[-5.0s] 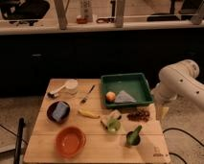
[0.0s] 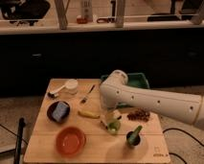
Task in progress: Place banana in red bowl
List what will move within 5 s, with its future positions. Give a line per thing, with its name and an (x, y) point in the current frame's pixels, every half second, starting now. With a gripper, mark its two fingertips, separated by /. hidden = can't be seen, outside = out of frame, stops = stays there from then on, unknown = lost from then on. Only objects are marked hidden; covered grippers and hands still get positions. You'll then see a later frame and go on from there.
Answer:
robot's right gripper: (108, 122)/(104, 100) (104, 122)/(100, 101) (101, 122)/(98, 102) (100, 123)/(97, 103) (100, 123)/(97, 104) (100, 124)/(97, 105) (101, 124)/(97, 105) (98, 123)/(93, 104) (95, 123)/(90, 105) (93, 124)/(88, 106) (91, 120)/(89, 112)

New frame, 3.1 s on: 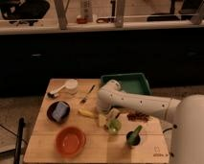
yellow banana: (89, 114) (89, 114) (89, 114) (88, 114) (88, 115) (86, 117) (85, 119) (83, 121) (81, 123) (80, 125) (78, 127)
robot's right gripper: (101, 124)/(97, 105) (97, 123)/(93, 104) (95, 124)/(90, 105) (93, 124)/(88, 107) (91, 119)/(89, 113) (90, 117)/(90, 116) (89, 114)/(89, 112) (89, 110)/(88, 109) (88, 109)/(87, 108) (89, 112)/(88, 110) (86, 116)/(86, 115)

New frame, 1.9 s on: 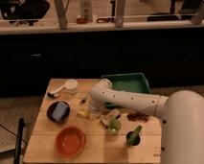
yellow banana: (88, 115) (86, 117) (85, 119) (83, 121) (82, 123) (80, 125) (79, 127) (77, 129) (75, 131) (74, 133) (72, 135)
robot's right gripper: (91, 120)/(89, 112) (90, 117)/(90, 116) (89, 114)/(89, 113) (89, 110)/(88, 109) (87, 109)/(87, 107) (89, 111)/(87, 109) (87, 115)/(87, 114) (84, 120)/(83, 119) (80, 126)/(79, 125) (78, 129)/(77, 128) (77, 131)/(76, 130)

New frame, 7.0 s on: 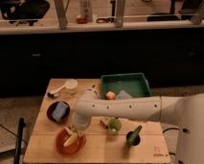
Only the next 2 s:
robot's right gripper: (77, 135)/(74, 133) (80, 141)/(68, 132) (83, 145)/(64, 131) (85, 145)/(65, 131) (85, 144)/(65, 130)

